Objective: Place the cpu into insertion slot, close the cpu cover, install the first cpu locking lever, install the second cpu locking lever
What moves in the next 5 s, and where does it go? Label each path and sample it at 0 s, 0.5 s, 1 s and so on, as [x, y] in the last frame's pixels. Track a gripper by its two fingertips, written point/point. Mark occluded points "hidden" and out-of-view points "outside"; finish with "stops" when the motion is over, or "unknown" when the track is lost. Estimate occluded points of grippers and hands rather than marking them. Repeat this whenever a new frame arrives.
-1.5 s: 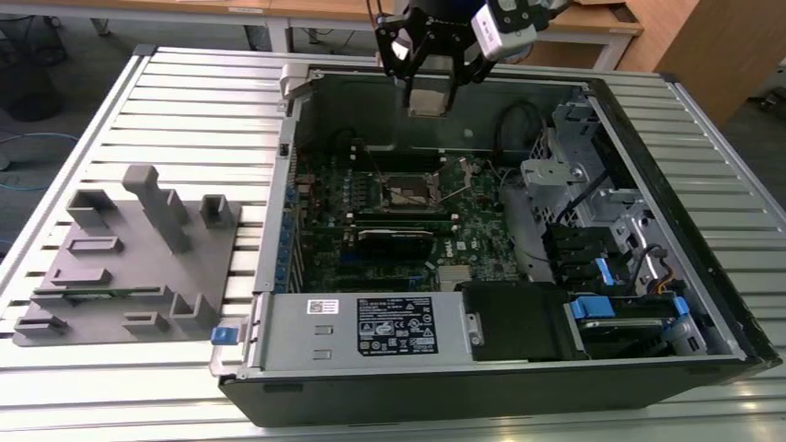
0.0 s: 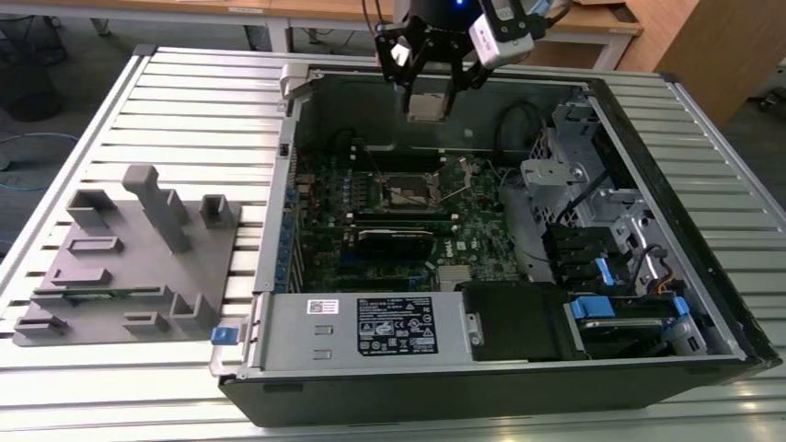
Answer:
silver CPU chip: [426, 108] [426, 109] [426, 110] [426, 112] [426, 113] [425, 114] [425, 115] [425, 115] [424, 118] [423, 122] [423, 128]
gripper: [442, 124]/[407, 122] [442, 124]/[407, 123] [441, 125]/[407, 124] [441, 127]/[407, 125] [441, 128]/[407, 126] [441, 128]/[407, 127] [440, 130]/[407, 128] [440, 130]/[407, 129] [440, 131]/[406, 130] [439, 136]/[406, 134] [438, 141]/[405, 140]

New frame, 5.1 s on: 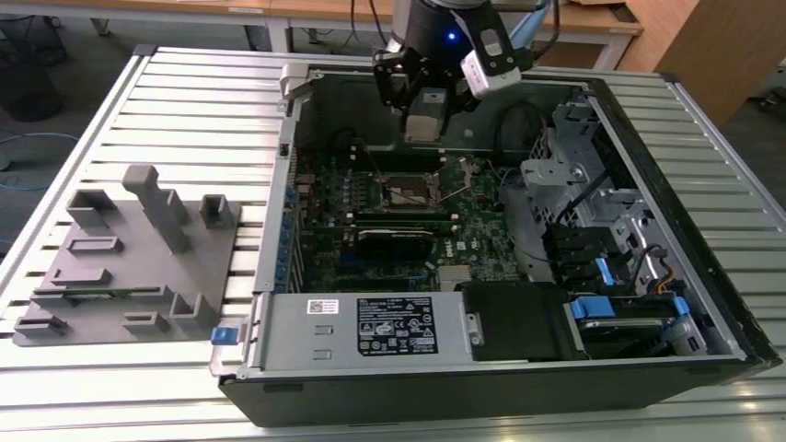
silver CPU chip: [422, 129] [420, 134] [419, 140] [419, 144] [419, 146] [419, 148] [418, 152] [417, 156] [417, 160] [415, 165] [415, 169]
gripper: [438, 142]/[405, 141] [436, 147]/[404, 146] [435, 152]/[403, 151] [434, 156]/[402, 155] [434, 158]/[403, 157] [434, 158]/[403, 158] [433, 162]/[402, 162] [432, 167]/[401, 166] [431, 171]/[400, 171] [430, 175]/[400, 176] [429, 179]/[399, 180]

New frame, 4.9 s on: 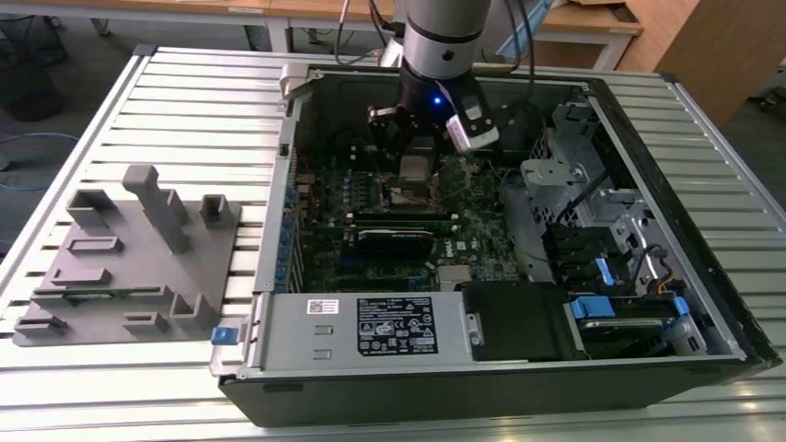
gripper: [429, 179]/[399, 179] [428, 182]/[399, 182] [428, 185]/[399, 186] [428, 186]/[399, 186] [429, 187]/[399, 185] [430, 188]/[400, 185] [430, 189]/[401, 184] stops

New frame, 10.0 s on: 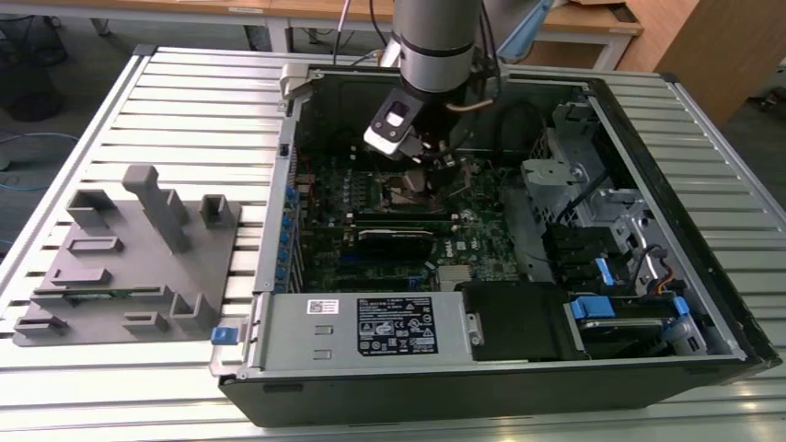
gripper: [430, 204]/[418, 182] [429, 205]/[420, 183] [428, 205]/[421, 183] [428, 205]/[421, 183] [428, 206]/[422, 183] [427, 206]/[423, 183] [426, 204]/[422, 181] [421, 204]/[418, 182] [416, 205]/[414, 183] stops

